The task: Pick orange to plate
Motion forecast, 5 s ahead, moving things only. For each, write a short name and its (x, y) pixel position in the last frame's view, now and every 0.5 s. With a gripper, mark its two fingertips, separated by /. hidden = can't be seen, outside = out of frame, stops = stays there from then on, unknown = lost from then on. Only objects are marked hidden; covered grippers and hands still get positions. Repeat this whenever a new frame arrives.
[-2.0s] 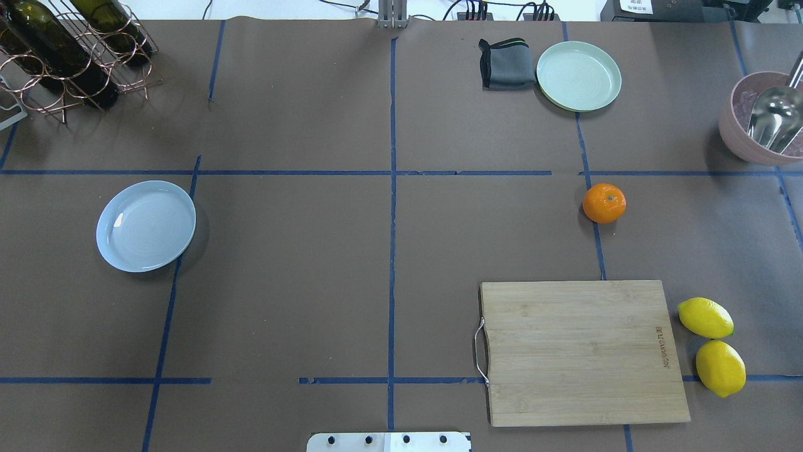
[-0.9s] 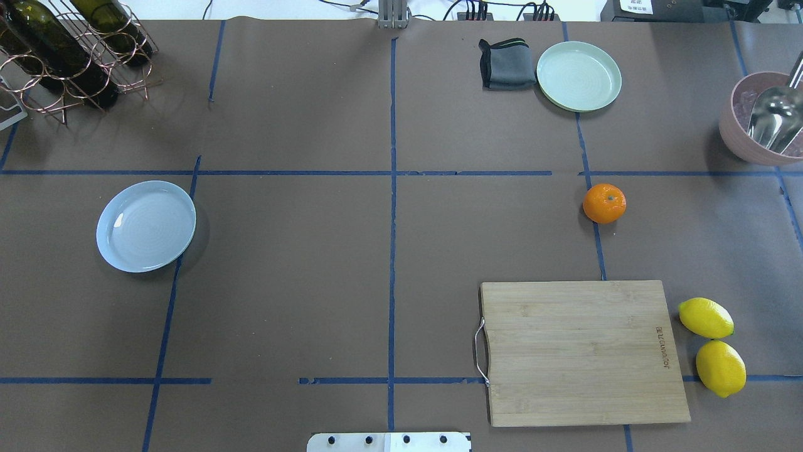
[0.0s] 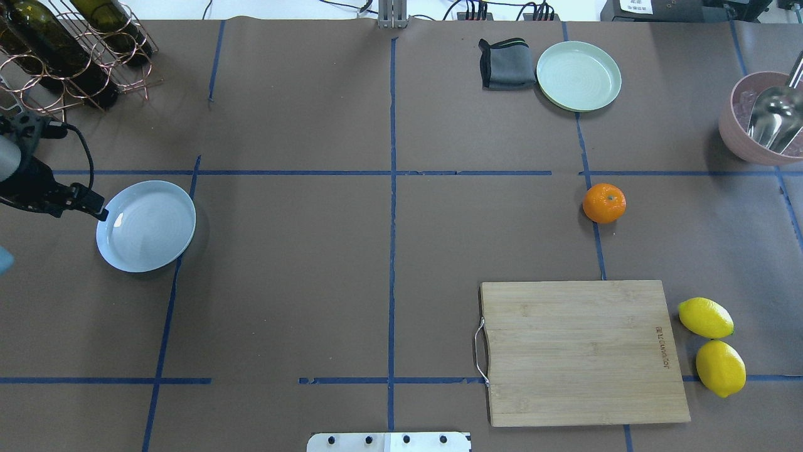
light blue plate: (146, 226) (146, 226) (164, 226) (182, 232) (231, 212) (359, 216) (392, 226) stops
robot's left gripper: (62, 212)/(104, 215) (94, 234)/(131, 238) (117, 232)/(137, 235) (132, 231)/(133, 231) (188, 210)/(189, 210) (317, 224)/(318, 223) (347, 232)/(350, 232) (343, 223)/(375, 213) (340, 217)/(380, 205) stops
robot's right gripper: outside outside outside outside outside outside (746, 174)/(790, 171) (656, 193)/(702, 192) (602, 202)/(648, 200) (588, 199)/(633, 197) (584, 199)/(627, 196)

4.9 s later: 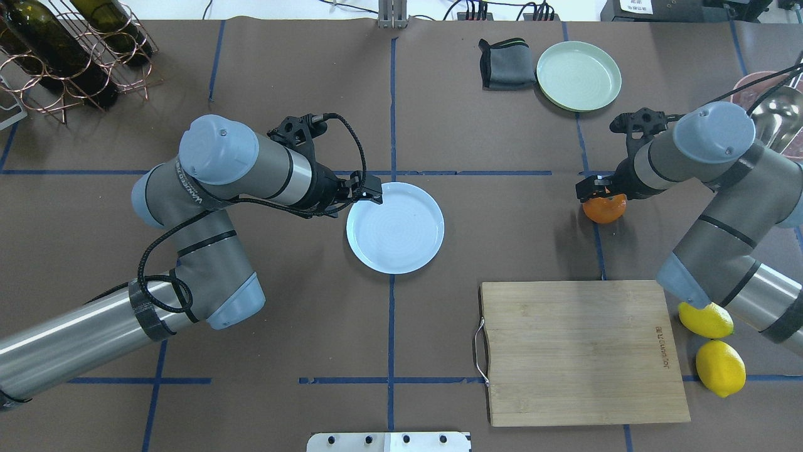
orange: (605, 203) (602, 204) (552, 201) (482, 204) (399, 213) (394, 221) stops
robot's left gripper: (339, 212)/(379, 200) (339, 213)/(379, 200) (334, 214)/(375, 200) (289, 227)/(330, 214) (284, 230)/(324, 216) (286, 230)/(327, 217) (278, 233)/(319, 219) (207, 212)/(249, 210) (38, 173)/(78, 189) outside outside
robot's right gripper: (584, 198)/(627, 195) (584, 201)/(622, 200) (532, 194)/(567, 198) (421, 195)/(456, 205) (383, 204)/(418, 215) (379, 213)/(418, 224) (389, 200)/(433, 214) (521, 151)/(565, 164) (698, 128)/(746, 123) outside outside

